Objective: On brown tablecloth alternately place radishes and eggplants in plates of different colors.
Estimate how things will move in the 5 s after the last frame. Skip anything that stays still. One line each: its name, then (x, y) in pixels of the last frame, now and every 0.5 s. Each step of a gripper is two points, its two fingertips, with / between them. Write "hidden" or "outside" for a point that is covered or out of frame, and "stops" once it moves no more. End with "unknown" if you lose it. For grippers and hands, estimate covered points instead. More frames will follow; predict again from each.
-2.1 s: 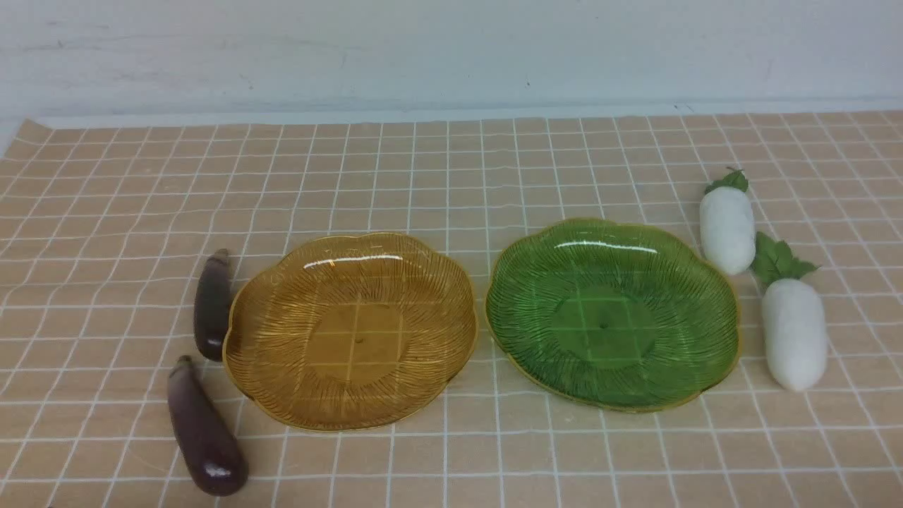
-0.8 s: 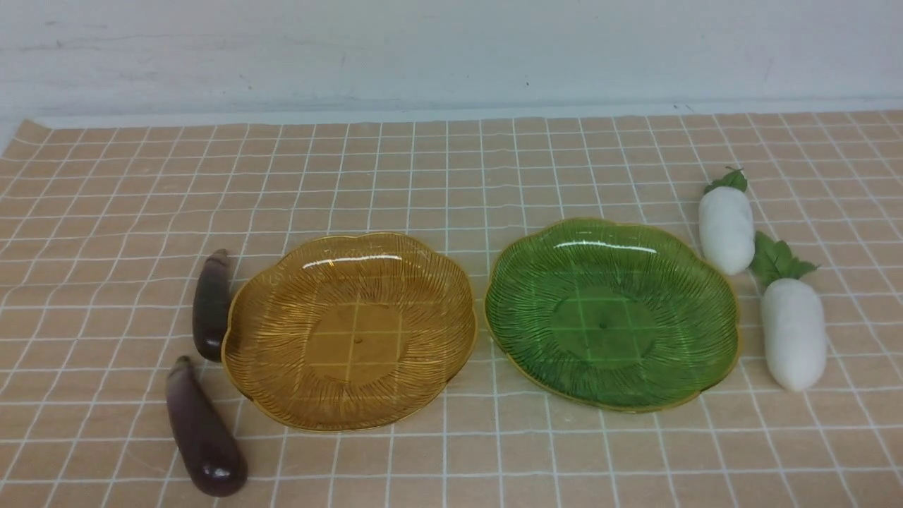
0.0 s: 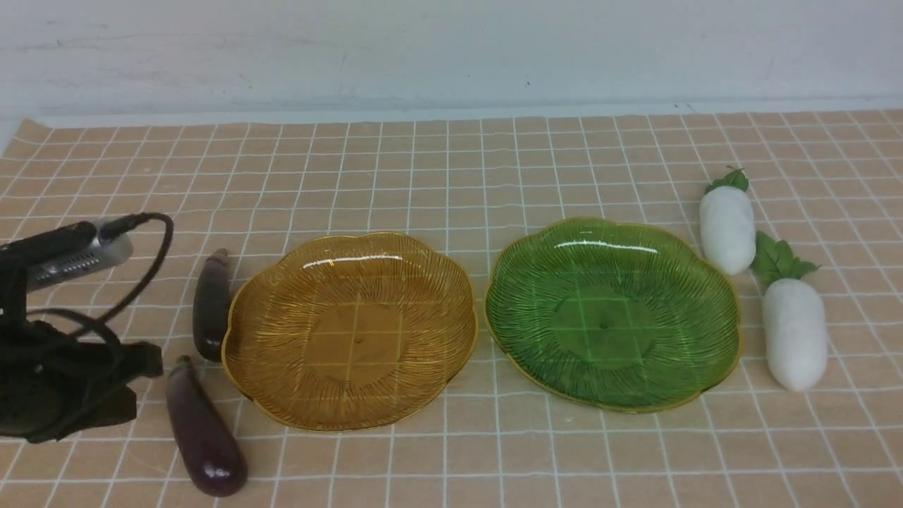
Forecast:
large purple eggplant: (206, 430) (206, 430) (191, 439) (225, 407) (273, 364) (313, 331) (326, 336) (337, 340) (341, 341) stops
darker purple eggplant: (212, 306) (212, 306) (212, 306) (211, 307) (210, 308) (209, 309) (209, 309) (213, 308) (236, 305) (258, 303) (289, 339)
robot's left gripper: (142, 392)/(142, 392) (172, 395)/(193, 384) (178, 429)/(224, 402) (139, 362)/(168, 354) (329, 286)/(361, 284) (260, 235)/(304, 227) (180, 230)/(195, 227) (203, 294)/(241, 284) (207, 186)/(229, 183) (292, 270)/(314, 271) (297, 291)/(333, 297)
robot's right gripper: outside (898, 414)/(898, 414) (880, 419)/(880, 419) (883, 410)/(883, 410) (885, 403)/(885, 403) (885, 403)/(885, 403) (876, 421)/(876, 421) (874, 425)/(874, 425) outside outside outside

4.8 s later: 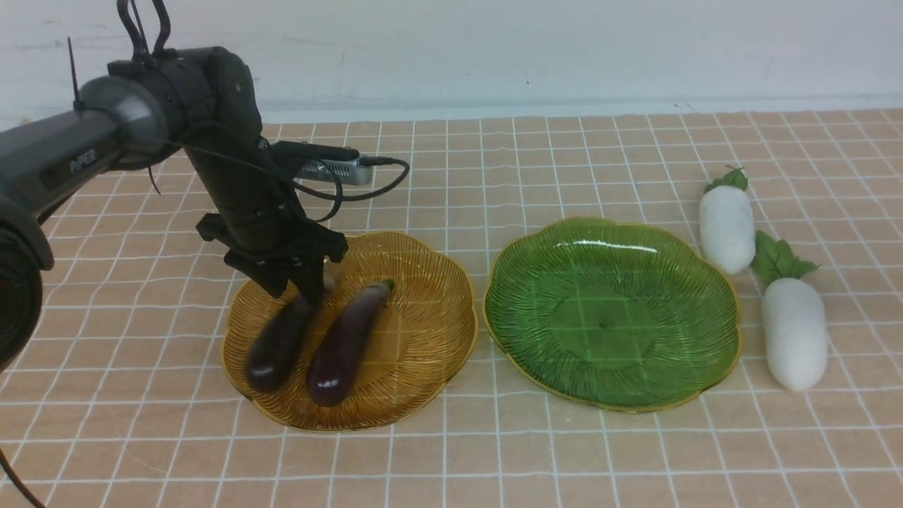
darker purple eggplant: (284, 340) (296, 337) (303, 336) stops
white radish with green leaves: (792, 317) (793, 318) (809, 303) (774, 286) (632, 302) (605, 308) stops
white radish with green leaves: (727, 224) (727, 224) (727, 224) (727, 224) (727, 224) (727, 224) (729, 225) (749, 170) (685, 274) (663, 309) (660, 312)
robot's left gripper: (297, 292)/(324, 296) (301, 259)/(318, 261) (250, 175)/(250, 175) (213, 200)/(213, 200) (212, 203)/(212, 203) (212, 202)/(212, 202) (177, 172)/(177, 172) (32, 344)/(32, 344) outside outside outside
robot's right gripper: outside (796, 285)/(873, 303) (781, 305)/(835, 317) (588, 246)/(637, 250) (688, 157)/(759, 155) (685, 215)/(743, 224) (712, 111)/(765, 119) (639, 276)/(700, 281) (721, 178)/(746, 177) outside outside

